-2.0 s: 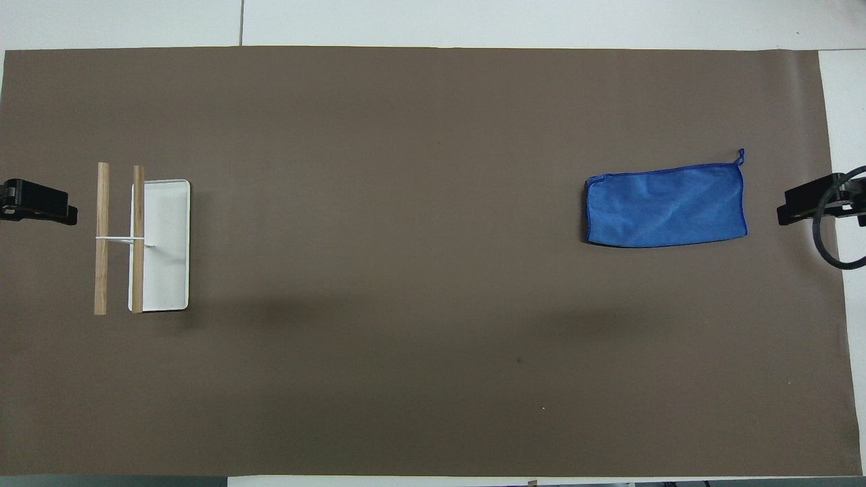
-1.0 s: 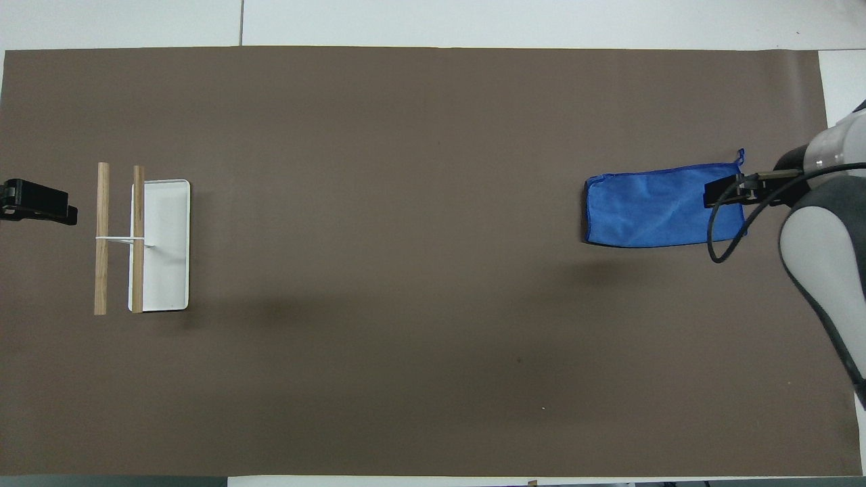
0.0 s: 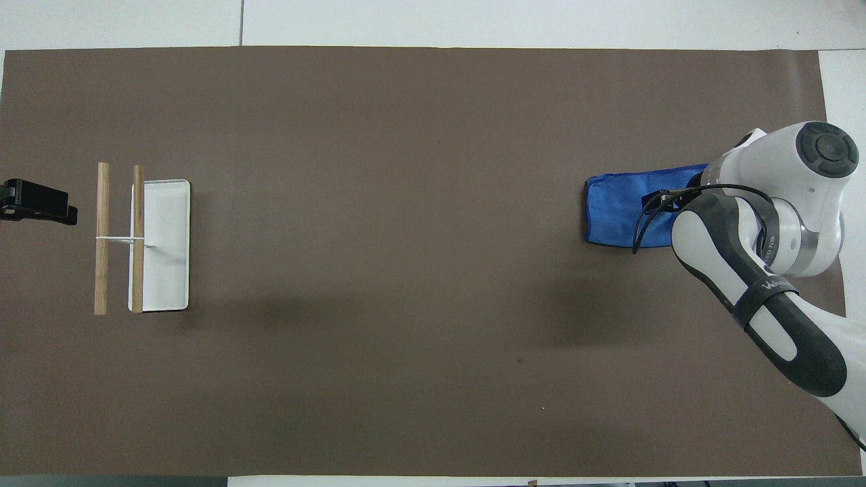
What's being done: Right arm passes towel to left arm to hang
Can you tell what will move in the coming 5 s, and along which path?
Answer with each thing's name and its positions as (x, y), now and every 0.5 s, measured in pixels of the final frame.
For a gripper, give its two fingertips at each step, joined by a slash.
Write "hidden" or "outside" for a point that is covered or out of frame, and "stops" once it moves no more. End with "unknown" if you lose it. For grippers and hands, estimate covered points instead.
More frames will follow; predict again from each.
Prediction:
blue towel: (667, 206) (667, 206) (667, 206) (661, 207) (620, 200) (535, 203) (414, 212) (306, 213) (274, 239) stops
robot's left gripper: (69, 216)/outside (69, 216)/outside (69, 216)/outside (69, 216)/outside (69, 216)/outside (69, 216)/outside (69, 216)/outside (137, 211)/(72, 231) (231, 175)/(195, 228) (255, 194)/(230, 236) (246, 207)/(245, 208)
robot's right gripper: (692, 208)/(646, 210) (685, 212)/(646, 213) (677, 214)/(646, 215) (660, 213)/(658, 213) (648, 198)/(646, 198) (543, 189)/(540, 188) (414, 189)/(412, 187) (320, 189)/(319, 185) (291, 219)/(291, 215) stops

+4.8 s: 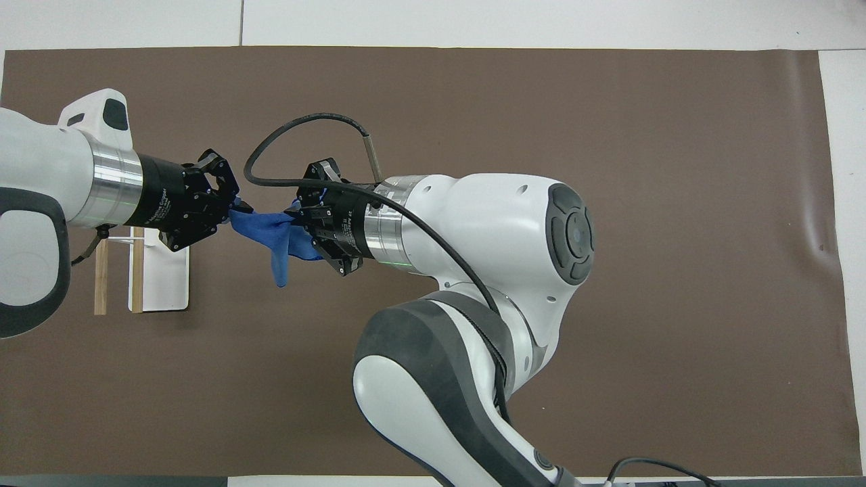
blue towel: (279, 237) (276, 235) (274, 233) (245, 223) (139, 201) (117, 204) (108, 209) (103, 215) (130, 216) stops
robot's left gripper: (249, 206)/(244, 216) (245, 201)/(244, 202) (239, 192)/(239, 193) (190, 182)/(189, 183) (69, 169)/(69, 170) (21, 183)/(21, 184) (7, 205)/(6, 206) outside outside (43, 171)/(2, 209) (130, 186)/(70, 204)
robot's right gripper: (293, 218)/(292, 215) (294, 221)/(292, 213) (387, 243)/(345, 203) (592, 201)/(534, 181) (775, 209)/(704, 198) (839, 223)/(764, 213) (837, 224)/(762, 215) (834, 227)/(758, 219) (861, 229)/(785, 222) outside/(796, 221) outside/(796, 221)

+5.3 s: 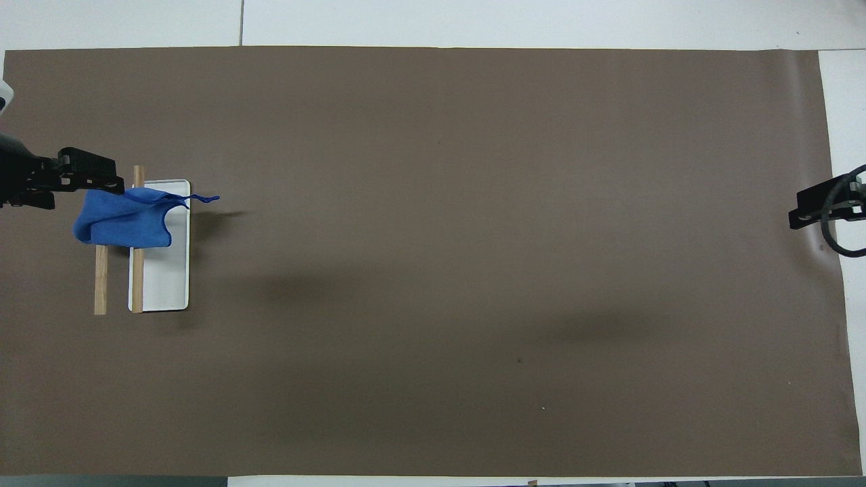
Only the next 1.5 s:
robot's left gripper: (118, 187)/(52, 201) (122, 218)/(54, 228) (122, 231)/(54, 239) (125, 229)/(55, 236)

